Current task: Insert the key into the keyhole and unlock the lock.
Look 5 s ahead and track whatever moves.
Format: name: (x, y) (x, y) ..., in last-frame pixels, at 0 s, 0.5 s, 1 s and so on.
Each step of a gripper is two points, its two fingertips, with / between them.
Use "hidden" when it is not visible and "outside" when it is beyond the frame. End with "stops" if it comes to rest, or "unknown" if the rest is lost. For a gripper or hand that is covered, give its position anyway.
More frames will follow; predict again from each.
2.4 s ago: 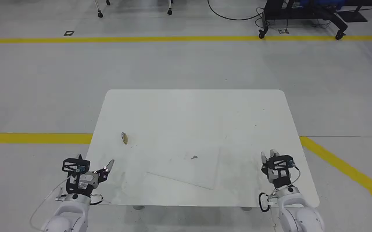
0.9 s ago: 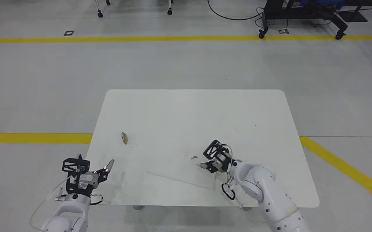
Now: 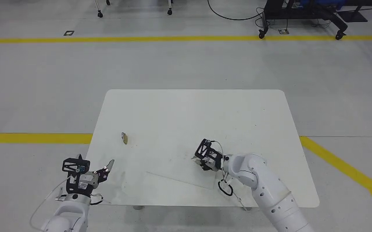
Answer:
small silver key: (194, 157) (196, 157) (207, 148) (199, 150) (194, 150) (194, 149) (201, 151) (201, 153) (195, 150) (188, 146) (182, 148)
clear plastic sheet: (185, 160) (187, 159) (194, 147) (188, 151) (185, 151) stops
robot's left gripper: (78, 157)/(116, 162) (78, 157)/(116, 162) (78, 157)/(116, 162) (78, 157)/(116, 162) (78, 157)/(116, 162) (78, 157)/(116, 162) (78, 157)/(116, 162) (74, 158)/(114, 164) (131, 164)/(130, 199) (143, 163)/(141, 191) (168, 150)/(171, 173)
robot's right gripper: (192, 162)/(199, 151) (194, 158)/(195, 158) (206, 149)/(206, 149) (199, 149)/(199, 148) (192, 152)/(192, 152) (193, 149)/(193, 149) (205, 152)/(205, 151) (204, 152)/(204, 152) (193, 140)/(193, 140) (196, 138)/(196, 138) (184, 147)/(184, 147)

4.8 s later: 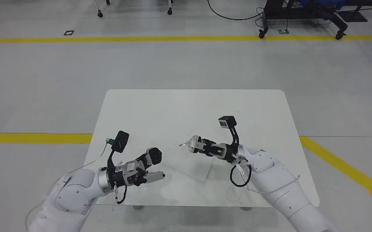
small silver key: (184, 144) (182, 150) (181, 153) (179, 153) (176, 157) (177, 158) (176, 157) (177, 155) stops
robot's left gripper: (160, 152)/(162, 178) (174, 150)/(177, 163) (177, 151)/(179, 157) (176, 152)/(176, 152) (176, 158)/(176, 159) (177, 158)/(177, 158) (174, 155)/(175, 157) (137, 144)/(147, 161) (94, 152)/(126, 156) (113, 139)/(139, 138) (120, 135)/(133, 134)
robot's right gripper: (189, 142)/(189, 142) (182, 149)/(182, 149) (180, 151)/(180, 151) (180, 153)/(179, 153) (181, 159)/(176, 158) (178, 159)/(178, 159) (177, 161)/(177, 161) (180, 156)/(180, 156) stops

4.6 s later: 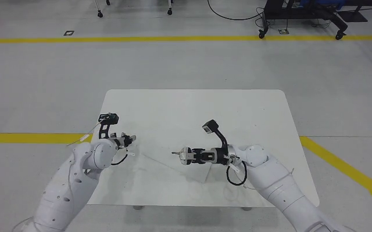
small silver key: (177, 153) (177, 153) (177, 153) (177, 151) (176, 148) (176, 148) (176, 149) (179, 148) (183, 147) (184, 146) (187, 140)
brass padlock: (124, 138) (124, 138) (127, 137) (139, 142) (151, 147) (154, 155) (156, 150) (160, 152) (164, 160) (162, 155) (163, 145)
robot's left gripper: (114, 138)/(137, 137) (123, 136)/(132, 135) (129, 135)/(130, 135) (149, 149)/(149, 149) (150, 144)/(150, 144) (154, 151)/(154, 151) (158, 144)/(157, 144) (161, 146)/(160, 146) (166, 156)/(165, 156) (166, 156)/(165, 156) (160, 138)/(160, 138)
robot's right gripper: (180, 156)/(180, 156) (180, 156)/(180, 156) (180, 156)/(180, 156) (180, 156)/(180, 156) (178, 152)/(178, 152) (178, 151)/(178, 151) (175, 154)/(175, 154) (181, 153)/(181, 153) (184, 151)/(184, 151) (186, 150)/(186, 150) (188, 146)/(188, 145)

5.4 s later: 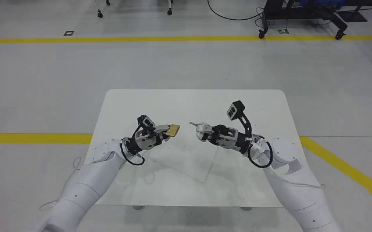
small silver key: (195, 124) (193, 127) (193, 131) (194, 146) stops
brass padlock: (171, 130) (170, 132) (170, 136) (176, 143) (178, 145) (179, 146) stops
robot's left gripper: (171, 127)/(170, 127) (170, 131)/(170, 130) (172, 135)/(172, 134) (179, 142)/(179, 141) (179, 142)/(179, 142) (181, 144)/(180, 143) stops
robot's right gripper: (197, 128)/(196, 128) (192, 130)/(192, 131) (193, 134)/(193, 134) (199, 147)/(199, 147) (191, 150)/(191, 151) (191, 148)/(191, 149) (192, 150)/(192, 150) (193, 147)/(193, 147) (193, 149)/(193, 149) stops

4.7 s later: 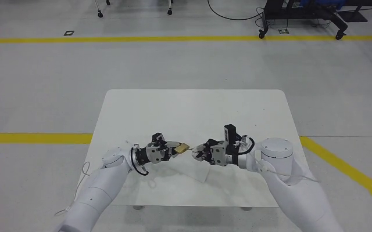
robot's right gripper: (192, 149)/(192, 149) (192, 151)/(192, 151) (197, 146)/(197, 146) (200, 144)/(200, 144) (198, 144)/(198, 144) (198, 143)/(198, 144) (195, 145)/(195, 146) (200, 153)/(200, 153) (197, 155)/(197, 155) (194, 157)/(194, 157) (193, 157)/(193, 157)

